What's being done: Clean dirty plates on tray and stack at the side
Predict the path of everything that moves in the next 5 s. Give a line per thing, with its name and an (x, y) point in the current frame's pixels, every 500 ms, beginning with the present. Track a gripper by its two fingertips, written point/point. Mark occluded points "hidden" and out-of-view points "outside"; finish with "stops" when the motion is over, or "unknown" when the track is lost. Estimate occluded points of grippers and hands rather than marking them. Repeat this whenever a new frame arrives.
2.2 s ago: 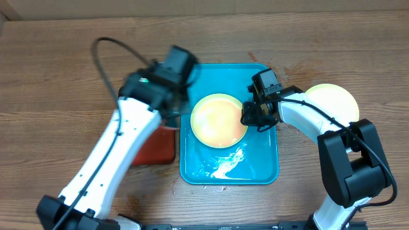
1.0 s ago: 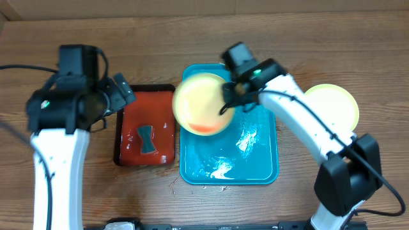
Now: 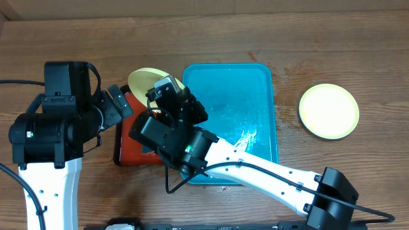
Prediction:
yellow plate: (157, 91) (155, 91) (155, 91) (155, 91) (154, 90) (153, 90) (152, 91) (219, 80) (309, 65) (331, 103) (329, 111)
robot's right gripper: (190, 91)/(190, 91) (188, 92)/(188, 92) (188, 92)/(188, 92) (188, 92)/(188, 92) (187, 91)/(187, 91) (186, 90)/(186, 90) (186, 90)/(186, 90) (205, 87)/(205, 87) (340, 76)/(340, 76) (344, 118)/(350, 128) (269, 109)/(295, 113)

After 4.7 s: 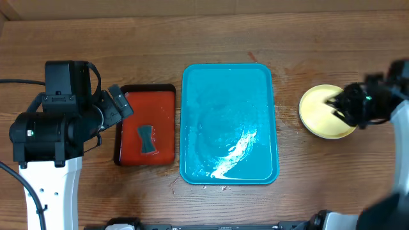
robot's left gripper: (87, 123)/(122, 102) (87, 123)/(122, 102) (87, 123)/(122, 102) (87, 123)/(122, 102) (87, 123)/(122, 102) (87, 123)/(122, 102) (87, 123)/(122, 102) (109, 104)/(143, 98) (116, 132)/(149, 132) (123, 135)/(154, 135) (123, 135)/(154, 135)
robot's right gripper: (324, 103)/(332, 112) (250, 123)/(276, 122) (261, 112)/(291, 89) (265, 147)/(294, 124) (261, 154)/(288, 132) stops

